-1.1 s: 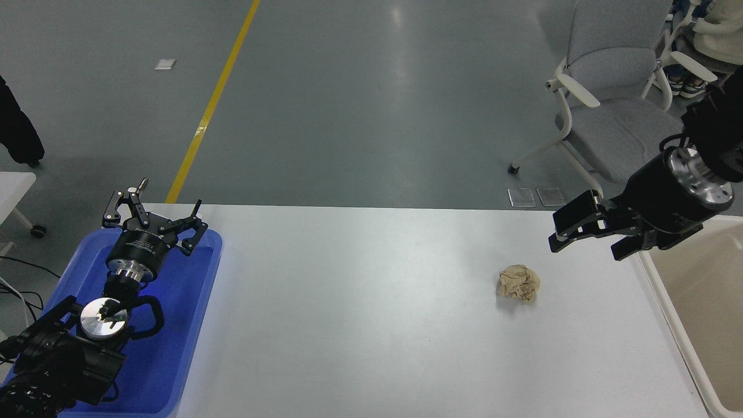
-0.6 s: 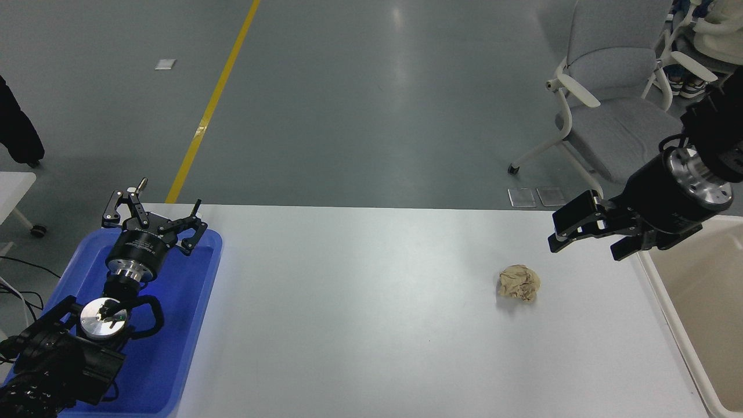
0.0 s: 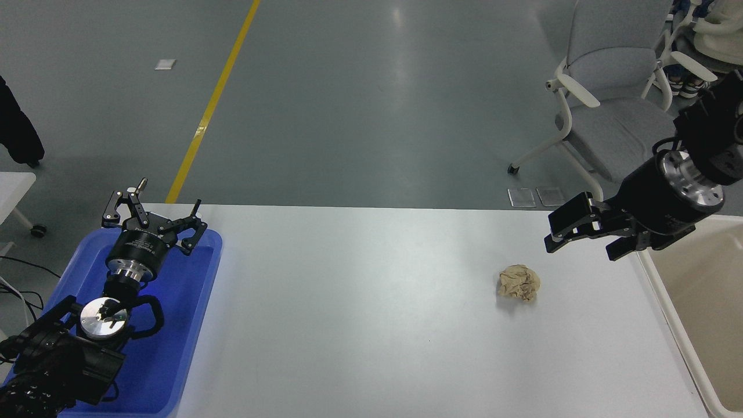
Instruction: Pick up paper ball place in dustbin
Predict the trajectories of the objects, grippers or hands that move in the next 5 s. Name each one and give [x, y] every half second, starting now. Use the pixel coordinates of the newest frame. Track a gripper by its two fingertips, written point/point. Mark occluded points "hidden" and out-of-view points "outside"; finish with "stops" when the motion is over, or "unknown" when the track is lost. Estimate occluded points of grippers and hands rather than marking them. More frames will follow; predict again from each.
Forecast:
crumpled brown paper ball: [519, 283] [519, 283] [519, 283] [519, 283] [519, 283] [519, 283] [519, 283] [519, 283] [518, 276] [533, 246] [572, 193]
robot's right gripper: [550, 248]/[607, 256] [536, 230]/[591, 236] [500, 177]/[549, 182] [476, 161]/[520, 168] [483, 184]/[523, 191] [483, 224]/[521, 231] [495, 245]/[534, 253] [497, 265]/[537, 271] [512, 276]/[517, 277] [528, 256]/[528, 256] [570, 203]/[570, 203]

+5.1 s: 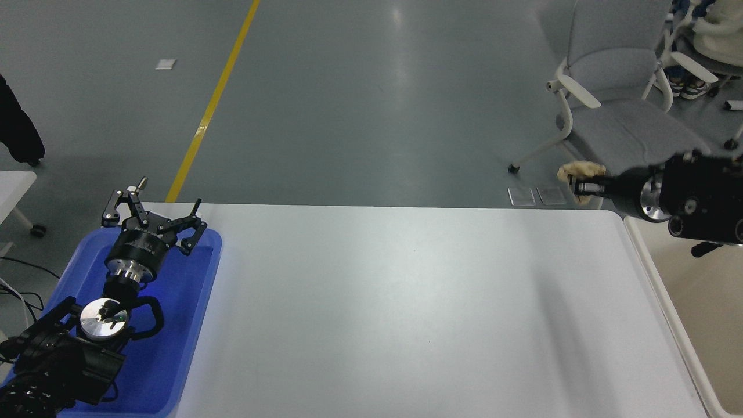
crumpled brown paper ball: [582, 180] [613, 120] [652, 130] hidden hidden hidden [740, 323] hidden hidden hidden hidden
robot's right gripper: [581, 185]/[581, 185] [613, 121]/[613, 121] [664, 137]/[664, 137] outside outside outside outside [715, 259]/outside [650, 175]/[656, 218] [618, 83]/[584, 124] [627, 125]/[584, 155]

